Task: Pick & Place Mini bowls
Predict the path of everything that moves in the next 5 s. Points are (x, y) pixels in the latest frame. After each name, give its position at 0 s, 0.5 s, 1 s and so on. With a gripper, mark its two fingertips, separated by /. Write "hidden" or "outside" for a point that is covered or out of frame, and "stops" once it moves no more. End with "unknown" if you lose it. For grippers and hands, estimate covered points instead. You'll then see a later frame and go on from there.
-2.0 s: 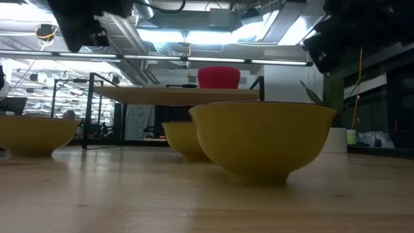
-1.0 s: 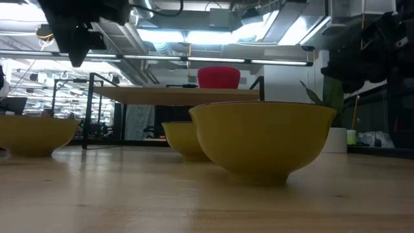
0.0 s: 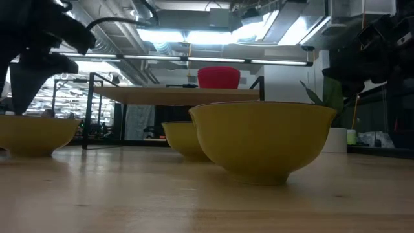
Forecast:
yellow mini bowl: (32, 135) (32, 135) (39, 131) (56, 110) (76, 81) (94, 39) (145, 10) (170, 1) (170, 8) (165, 22) (155, 36)
robot's left gripper: (16, 113)/outside (21, 130)/outside (17, 128)/(15, 128) (38, 91)/(37, 90) (59, 54)/(59, 53) outside outside outside outside (163, 10)/(163, 10) (155, 27)/(155, 27)

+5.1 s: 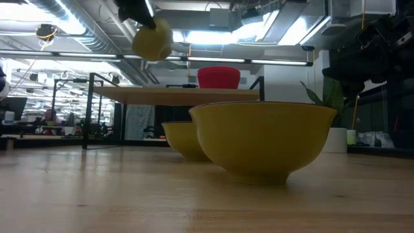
yellow mini bowl: (153, 39) (153, 48) (150, 50) (145, 54) (142, 59) (143, 66) (146, 72) (148, 74) stops
robot's left gripper: (154, 29)/(154, 29) (156, 40)/(156, 40) (150, 43)/(151, 43) (148, 47)/(148, 47) (146, 54)/(146, 54) (148, 58)/(148, 58) (151, 68)/(151, 68) stops

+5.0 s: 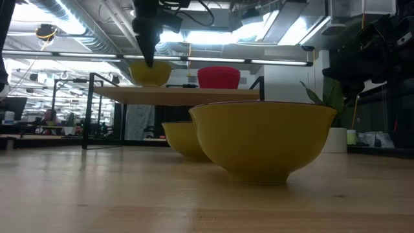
robot's left gripper: (150, 67)/(150, 67) (146, 77)/(146, 77) (147, 77)/(147, 77) (153, 56)/(154, 54) (156, 41)/(156, 37) (156, 7)/outside outside outside outside outside (109, 33)/(73, 19)

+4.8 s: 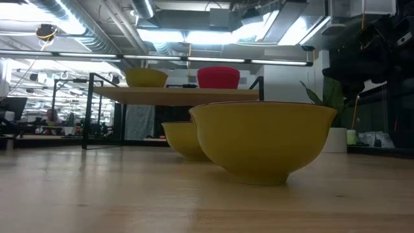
yellow mini bowl: (197, 140) (197, 140) (197, 140) (197, 140) (197, 140) (197, 140) (197, 140) (197, 128) (197, 113) (197, 98) (192, 71)
robot's left gripper: outside (188, 34)/(178, 26) (208, 41)/(202, 38) (205, 59)/(198, 57) (195, 85)/(185, 87) (192, 109)/(181, 114) (191, 132)/(179, 137) (188, 134)/(187, 135) (194, 131)/(194, 131) (194, 91)/(194, 91) (194, 55)/(194, 55)

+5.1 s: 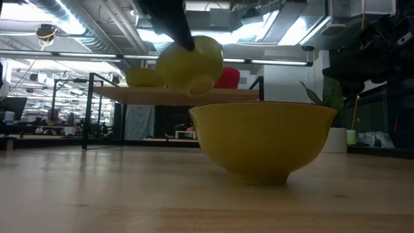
yellow mini bowl: (190, 65) (188, 38) (179, 14) (172, 4) (172, 4) (172, 6) (172, 5) (172, 4) (172, 2) (172, 0) (171, 5)
robot's left gripper: (193, 48)/(193, 48) (192, 20)/(192, 20) outside outside outside outside outside outside outside outside outside

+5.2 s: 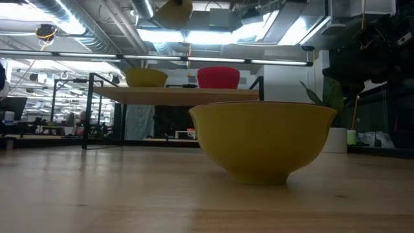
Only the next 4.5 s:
yellow mini bowl: (171, 9) (164, 19) (156, 28) (155, 34) (158, 33) (150, 21) (141, 26) (135, 28) (146, 39) (152, 41)
robot's left gripper: (180, 4)/(180, 4) (172, 11)/(172, 11) (163, 19)/(163, 19) (161, 24)/(161, 24) (161, 24)/(161, 24) (154, 12)/(154, 12) (139, 20)/(139, 20) (140, 21)/(140, 21) (148, 33)/(148, 33) (151, 35)/(151, 35)

